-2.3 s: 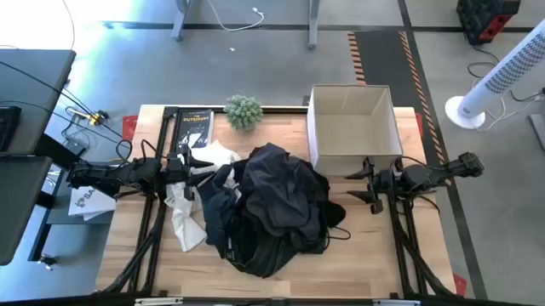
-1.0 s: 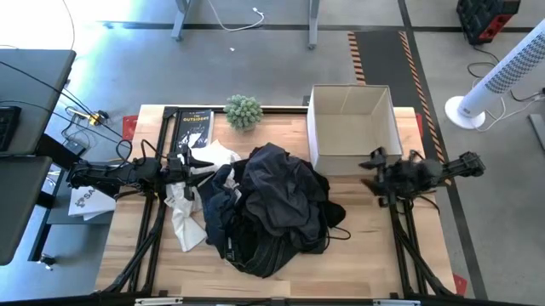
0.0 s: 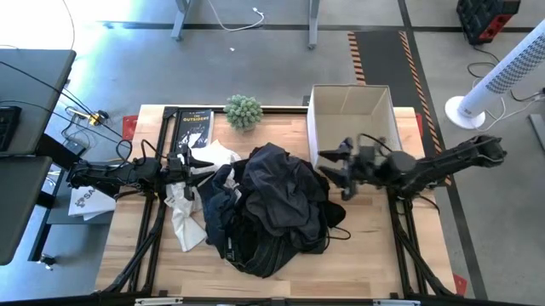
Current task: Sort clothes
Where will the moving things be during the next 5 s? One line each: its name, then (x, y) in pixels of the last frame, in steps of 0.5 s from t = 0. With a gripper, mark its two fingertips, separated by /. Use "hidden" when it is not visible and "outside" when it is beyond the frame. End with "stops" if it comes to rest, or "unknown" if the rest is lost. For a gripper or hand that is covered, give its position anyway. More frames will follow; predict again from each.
dark grey drawstring shorts: (284, 194) (284, 194) (284, 194) (311, 135) (339, 76) (350, 48) (337, 68) (356, 66) (375, 68) (359, 102) (343, 136)
robot's right gripper: (316, 166)/(316, 153) (277, 168)/(281, 156) (276, 164)/(282, 153) (276, 157)/(276, 156) (346, 29)/(347, 28) outside outside outside outside (351, 94)/(351, 94) (363, 137)/(365, 135)

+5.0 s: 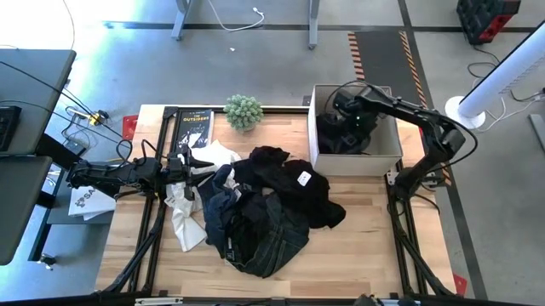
black garment with white tag: (295, 186) (295, 186) (295, 186) (295, 186) (295, 186) (295, 186) (294, 183) (306, 133) (350, 72) (372, 96) (347, 128)
robot's right gripper: (363, 137)/(365, 135) (357, 106)/(365, 102) (331, 136)/(336, 133) (344, 118)/(350, 115) (301, 145)/(304, 137) (284, 186)/(287, 179) (274, 182)/(275, 181) (306, 80)/(307, 80) outside (361, 36)/(361, 36) (350, 122)/(350, 122)

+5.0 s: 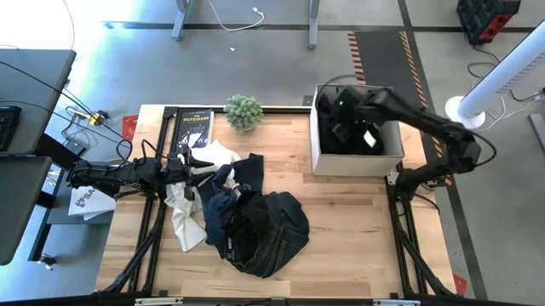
small black garment: (248, 226) (248, 226) (248, 226) (248, 226) (248, 226) (248, 226) (244, 228) (246, 210) (275, 133) (311, 134) (347, 136)
robot's right gripper: (350, 122)/(350, 122) (358, 138)/(361, 137) (343, 103)/(348, 100) (334, 144)/(338, 143) (341, 107)/(346, 104) (282, 162)/(283, 155) (255, 224)/(253, 212) (235, 198)/(235, 197) (299, 97)/(300, 96) (372, 84)/(373, 83) (347, 133)/(350, 131)

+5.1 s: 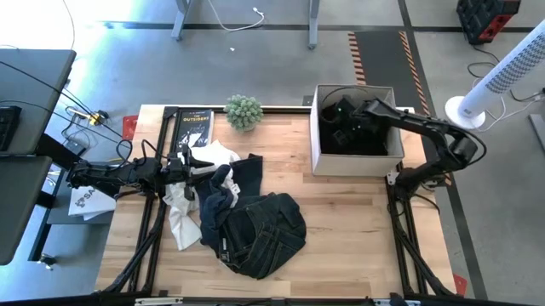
navy blue garment: (215, 205) (215, 205) (215, 205) (215, 205) (215, 205) (213, 204) (210, 203) (207, 202) (277, 140) (326, 109) (336, 123)
robot's right gripper: (349, 133)/(352, 131) (357, 110)/(361, 108) (356, 138)/(360, 136) (360, 119)/(364, 117) (325, 117)/(333, 109) (246, 191)/(245, 177) (220, 215)/(217, 203) (202, 192)/(202, 190) (265, 108)/(265, 107) (346, 86)/(346, 85) (326, 130)/(326, 129)

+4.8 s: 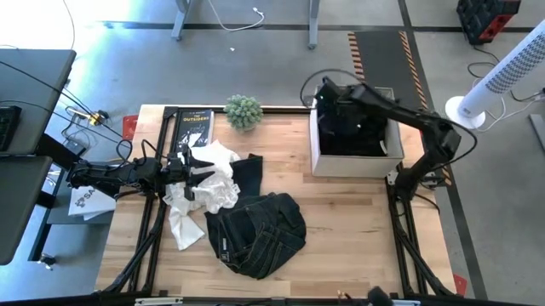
dark denim jeans: (255, 225) (255, 225) (255, 225) (255, 225) (255, 225) (255, 225) (255, 225) (255, 219) (255, 203) (255, 187) (299, 120)
white shirt: (202, 189) (202, 189) (202, 189) (202, 189) (202, 189) (202, 189) (202, 189) (203, 188) (205, 185) (208, 183) (213, 182)
robot's right gripper: (336, 111)/(337, 110) (324, 136)/(328, 134) (329, 111)/(337, 105) (336, 139)/(343, 136) (348, 112)/(357, 108) (300, 170)/(302, 159) (261, 214)/(260, 197) (264, 224)/(260, 206) (263, 216)/(262, 210) (263, 187)/(263, 184) (344, 87)/(347, 83)

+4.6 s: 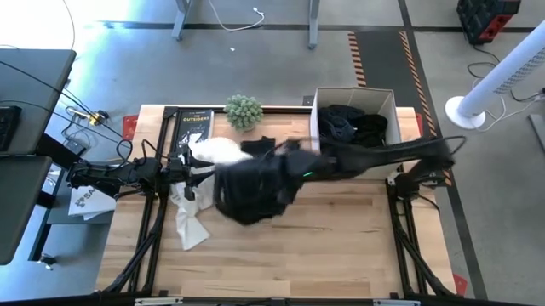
dark denim jeans: (255, 184) (310, 104) (373, 66) (407, 62) (389, 87) (358, 110) (347, 122) (355, 125) stops
robot's right gripper: (267, 172)/(267, 168) (369, 66)/(373, 63) outside outside (418, 34)/(424, 31) (365, 100)/(366, 98) (361, 94)/(364, 92) (364, 118)/(367, 117) (363, 143)/(368, 140) (365, 109)/(379, 103) (325, 135)/(331, 129)

